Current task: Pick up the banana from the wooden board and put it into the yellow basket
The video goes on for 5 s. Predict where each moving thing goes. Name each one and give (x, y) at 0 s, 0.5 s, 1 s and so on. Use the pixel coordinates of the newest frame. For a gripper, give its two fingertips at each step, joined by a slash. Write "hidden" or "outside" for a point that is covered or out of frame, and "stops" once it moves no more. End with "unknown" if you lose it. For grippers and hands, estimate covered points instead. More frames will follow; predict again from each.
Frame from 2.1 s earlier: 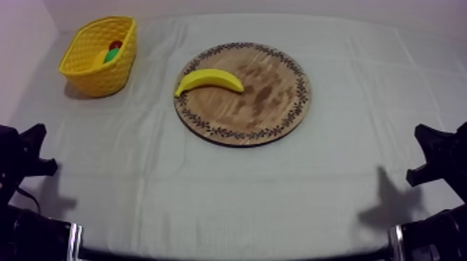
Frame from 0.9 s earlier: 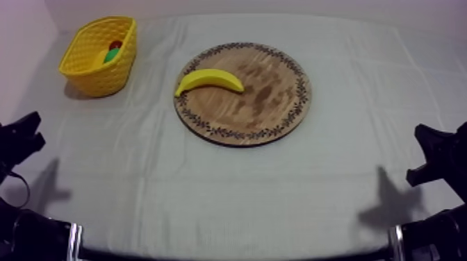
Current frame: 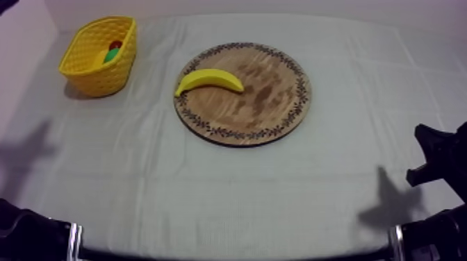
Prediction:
robot's left gripper: outside outside outside outside outside (188, 16)/(188, 16) (168, 10)/(192, 34) (165, 16)/(190, 45) (175, 35)/(194, 64) (189, 55)/(205, 81) (200, 56)/(215, 80)

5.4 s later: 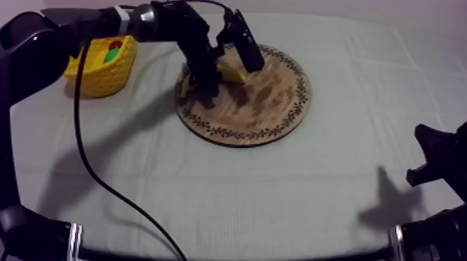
yellow banana: (212, 76) (212, 76) (212, 74) (207, 65) (183, 41) (141, 19) hidden hidden hidden (79, 17) (85, 24)
robot's left gripper: (200, 64)/(213, 87) (201, 68)/(212, 88) (202, 67)/(209, 80) (197, 59)/(204, 71) (170, 35)/(179, 48) (113, 10)/(125, 21) outside outside outside (69, 21)/(81, 20) (74, 29)/(86, 29)

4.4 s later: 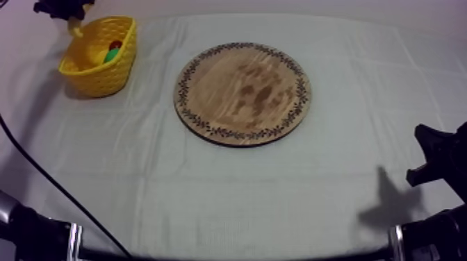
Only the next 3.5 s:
yellow banana: (77, 16) (84, 23) (89, 42) (91, 55) stops
robot's left gripper: (68, 17)/(80, 16) (73, 28)/(85, 27) (71, 32)/(90, 31) (65, 29)/(92, 28) (52, 3)/(67, 1) (27, 1)/(28, 1) (5, 61)/(5, 61) (27, 115)/(27, 115)

